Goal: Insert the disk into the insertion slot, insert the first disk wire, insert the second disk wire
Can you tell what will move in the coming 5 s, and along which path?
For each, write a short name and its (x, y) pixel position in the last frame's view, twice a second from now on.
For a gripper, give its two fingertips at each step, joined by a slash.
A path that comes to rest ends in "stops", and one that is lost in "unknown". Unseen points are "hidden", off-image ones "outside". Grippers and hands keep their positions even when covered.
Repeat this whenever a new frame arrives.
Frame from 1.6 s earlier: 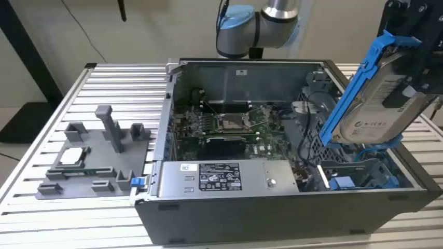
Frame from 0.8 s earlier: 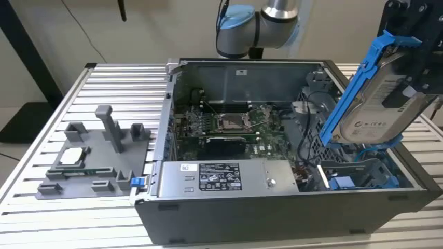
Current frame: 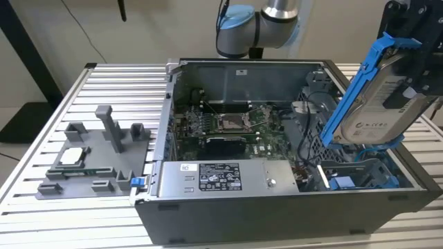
hard disk in blue caddy: (383, 98) (381, 101) (380, 105) (379, 108) (378, 109) (378, 110) (377, 111) stops
gripper: (385, 100)/(385, 100) (387, 103)/(387, 103) (384, 108)/(384, 108) (381, 112)/(381, 112) (381, 113)/(381, 113) stops

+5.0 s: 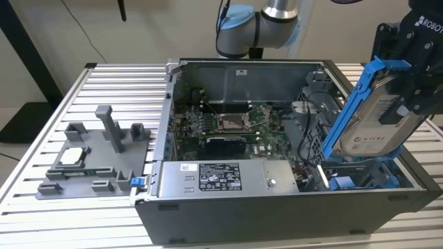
hard disk in blue caddy: (377, 113) (376, 115) (375, 116) (374, 119) (373, 122) (373, 125) (372, 126) (372, 128) (372, 131) (370, 135) (370, 136)
gripper: (382, 115)/(382, 115) (381, 116)/(381, 116) (380, 118)/(380, 118) (379, 122)/(379, 122) (379, 124)/(379, 124) (378, 126)/(378, 126) (378, 126)/(378, 126) (378, 128)/(378, 128) (379, 131)/(379, 131) (377, 134)/(377, 134) (377, 136)/(377, 136)

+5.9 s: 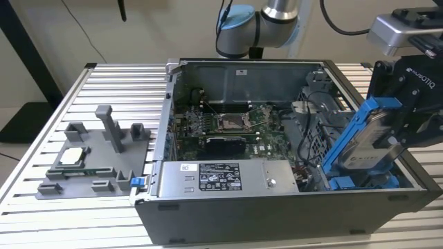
hard disk in blue caddy: (369, 139) (368, 141) (367, 143) (364, 147) (360, 153) (355, 160) (349, 173) stops
gripper: (377, 138)/(377, 138) (376, 140)/(376, 140) (374, 143)/(374, 143) (371, 147)/(371, 147) (368, 151)/(368, 151) (358, 126)/(389, 169) (360, 122)/(391, 166) (363, 118)/(395, 161) (361, 114)/(394, 157) (357, 112)/(387, 154) (353, 110)/(382, 152)

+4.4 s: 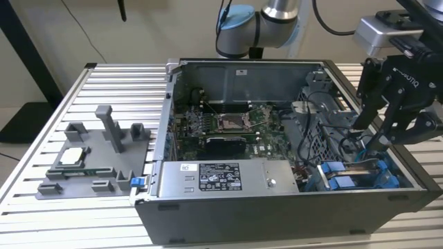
gripper: (357, 112)/(388, 154) (354, 111)/(383, 152) (351, 109)/(379, 150) stops

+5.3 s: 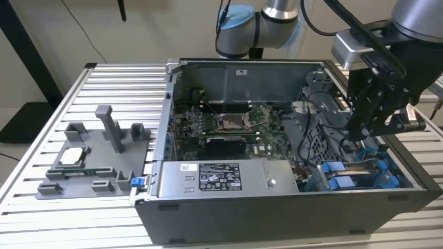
black disk cable: (341, 127) (341, 128) (341, 128) (341, 128) (341, 128) (341, 129) (343, 130) (345, 131) (347, 133) stops
gripper: (355, 128)/(359, 134) (356, 132)/(356, 132) (356, 132)/(356, 132) (356, 132)/(356, 132) (356, 132)/(356, 132) (357, 133)/(357, 133) (360, 135)/(360, 135) (363, 138)/(363, 138) (367, 142)/(367, 142) (370, 146)/(370, 146) (373, 149)/(373, 149)

